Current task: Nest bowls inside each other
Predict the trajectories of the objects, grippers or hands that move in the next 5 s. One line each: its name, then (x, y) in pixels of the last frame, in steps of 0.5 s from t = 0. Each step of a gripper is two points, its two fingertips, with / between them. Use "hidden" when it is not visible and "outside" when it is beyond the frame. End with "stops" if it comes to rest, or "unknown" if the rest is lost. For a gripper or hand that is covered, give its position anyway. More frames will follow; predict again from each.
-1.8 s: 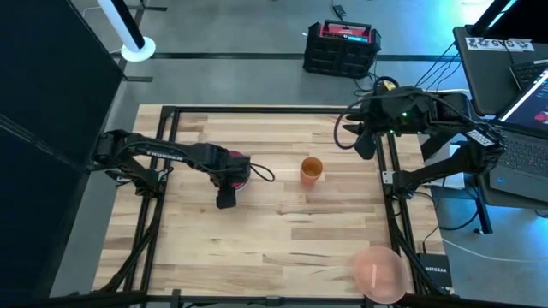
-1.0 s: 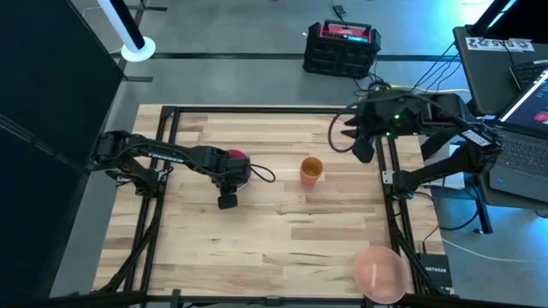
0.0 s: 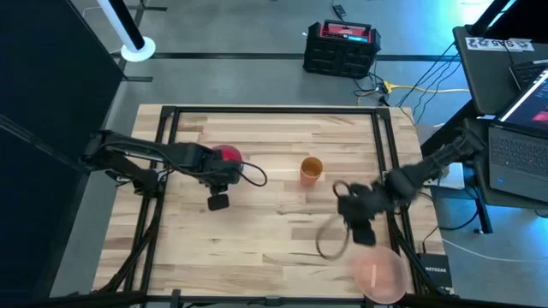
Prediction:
translucent pink bowl: (381, 275) (381, 275) (382, 275) (374, 274) (326, 259) (286, 243) (275, 215) (275, 200) (275, 184) (275, 180) (275, 180)
red and white bowl stack: (225, 164) (225, 160) (224, 160) (223, 160) (223, 160) (221, 157) (207, 149) (205, 147) (203, 144) (204, 144) (216, 145)
robot's left gripper: (227, 184)/(227, 185) (225, 180)/(225, 181) (224, 180)/(224, 182) (223, 180)/(223, 182) (223, 180)/(223, 181) (220, 177)/(220, 178) (210, 168)/(211, 169) (206, 161)/(206, 163) (206, 161)/(206, 163) (208, 162)/(208, 163) (219, 163)/(219, 165)
robot's right gripper: (347, 228)/(346, 221) (374, 246)/(374, 239) (375, 248)/(375, 241) (371, 250)/(371, 245) (330, 235)/(330, 235) (288, 214)/(288, 214) (277, 189)/(277, 189) (277, 167)/(277, 167) (281, 162)/(281, 162) (277, 158)/(277, 155) (281, 135)/(281, 135)

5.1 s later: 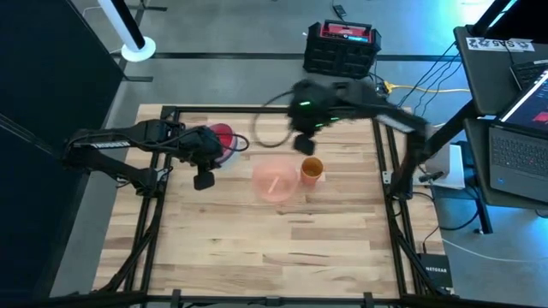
red and white bowl stack: (218, 145) (242, 154) (266, 163) (271, 168) (271, 172) stops
robot's left gripper: (221, 164)/(221, 165) (249, 172)/(249, 174) (273, 180)/(273, 181) (272, 185)/(272, 186) (271, 187)/(271, 190) (272, 184)/(272, 190) (265, 188)/(265, 188) (230, 184)/(230, 184) (204, 173)/(204, 173) (203, 181)/(203, 181) (199, 194)/(199, 194)
robot's right gripper: (291, 131)/(291, 131) (353, 130)/(353, 130) (375, 148)/(375, 148) (375, 150)/(375, 150) (374, 150)/(374, 150) (374, 150)/(374, 150) (374, 149)/(374, 149) (370, 142)/(370, 142) (366, 131)/(366, 131) (363, 127)/(363, 127) (361, 127)/(361, 127)

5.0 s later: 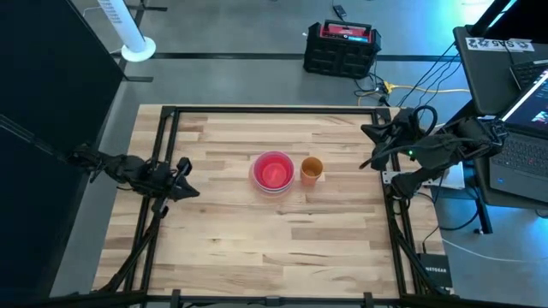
robot's left gripper: (199, 194)/(199, 194) (206, 192)/(206, 192) (208, 197)/(208, 197) (213, 181)/(213, 181) (214, 173)/(214, 173) stops
robot's right gripper: (361, 127)/(361, 127) (362, 127)/(362, 127) (362, 127)/(362, 127) (362, 127)/(362, 127) (366, 130)/(366, 130) (373, 143)/(373, 143) (369, 181)/(369, 181) (352, 172)/(352, 172) (369, 156)/(369, 156) (352, 165)/(352, 165) (345, 171)/(345, 171)

